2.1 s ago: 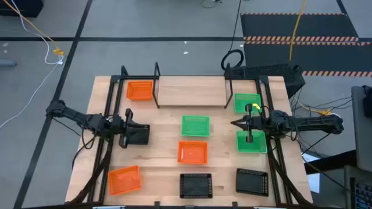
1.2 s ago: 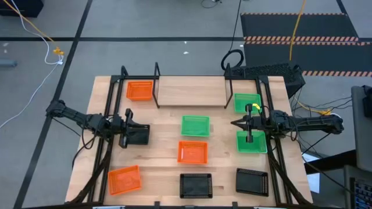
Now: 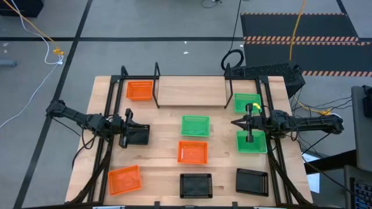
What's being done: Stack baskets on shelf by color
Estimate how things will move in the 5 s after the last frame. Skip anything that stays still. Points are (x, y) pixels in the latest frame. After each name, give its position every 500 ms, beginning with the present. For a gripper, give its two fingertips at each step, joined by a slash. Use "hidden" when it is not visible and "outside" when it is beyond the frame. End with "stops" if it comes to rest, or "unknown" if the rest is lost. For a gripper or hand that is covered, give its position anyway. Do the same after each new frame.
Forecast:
robot's left gripper: (144, 127)/(144, 129) (144, 127)/(144, 129) (144, 127)/(144, 129) (144, 127)/(144, 129) (144, 128)/(144, 131) (140, 125)/(140, 127) (139, 121)/(139, 124) (142, 114)/(142, 116) (141, 107)/(141, 109) (142, 109)/(142, 111) (142, 110)/(143, 112)
robot's right gripper: (231, 123)/(231, 123) (232, 116)/(232, 116) (220, 122)/(220, 120) (219, 123)/(220, 119) (215, 119)/(215, 115) (236, 133)/(235, 129) (254, 144)/(254, 141) (239, 147)/(239, 143) (238, 138)/(243, 135) (236, 140)/(241, 138) (236, 145)/(237, 145)

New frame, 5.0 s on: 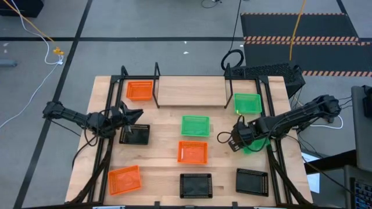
green plastic basket: (253, 140) (224, 120) (195, 99) hidden hidden (215, 88) stops
robot's right gripper: (236, 145)/(237, 145) (219, 139)/(219, 139) (199, 109)/(199, 109) (214, 95)/(214, 95) (211, 97)/(211, 97) (212, 100)/(212, 98) (217, 88)/(220, 83) (245, 92)/(250, 90) (234, 100)/(238, 99) stops

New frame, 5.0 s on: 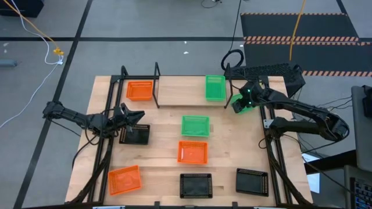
green plastic basket: (245, 102) (244, 101) (245, 99) (253, 69) (228, 64) (212, 82) (212, 85) (215, 84) stops
robot's right gripper: (234, 102)/(238, 100) (233, 106)/(236, 104) (236, 110)/(237, 110) (245, 82)/(245, 81) (227, 80)/(227, 80) (216, 94)/(216, 94) (215, 96)/(215, 96) (217, 96)/(217, 95) (218, 94)/(218, 92) (215, 92)/(215, 89) (214, 96)/(215, 90)

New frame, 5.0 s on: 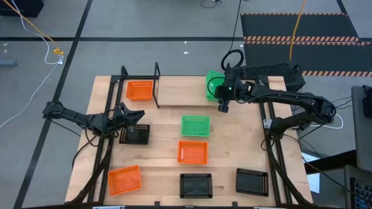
robot's right gripper: (214, 96)/(215, 90) (212, 97)/(213, 95) (212, 91)/(213, 91) (213, 94)/(213, 94) (213, 98)/(213, 97) (212, 100)/(213, 96) (214, 100)/(214, 96) (213, 103)/(212, 96) stops

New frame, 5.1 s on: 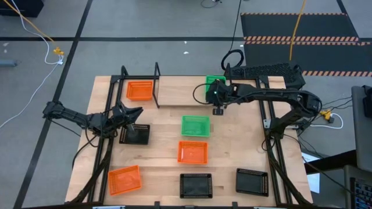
green plastic basket: (195, 126) (195, 126) (195, 126) (197, 125) (202, 88) (210, 76) (213, 82) (215, 82) (215, 83) (215, 85) (215, 89)
robot's right gripper: (210, 99)/(210, 95) (213, 124)/(208, 120) (211, 125)/(206, 122) (208, 128)/(206, 127) (199, 108)/(199, 108) (209, 86)/(209, 86) (215, 94)/(215, 94) (216, 94)/(216, 94) (216, 96)/(217, 93) (215, 96)/(215, 93) (216, 98)/(217, 97)

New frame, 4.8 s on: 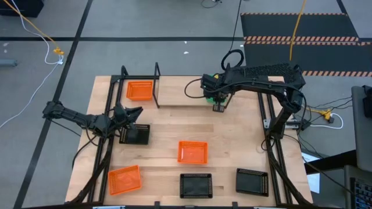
orange plastic basket: (192, 152) (192, 152) (192, 152) (192, 152) (192, 152) (192, 152) (190, 147) (178, 114) (189, 72) (191, 78) (192, 85)
robot's right gripper: (217, 98)/(217, 97) (215, 102)/(215, 101) (216, 100)/(215, 98) (213, 98)/(213, 95) (207, 140)/(206, 138) (209, 149)/(207, 148) (204, 151)/(202, 150) (183, 113)/(183, 113) (189, 88)/(189, 88) (194, 98)/(194, 98) (196, 104)/(196, 102)

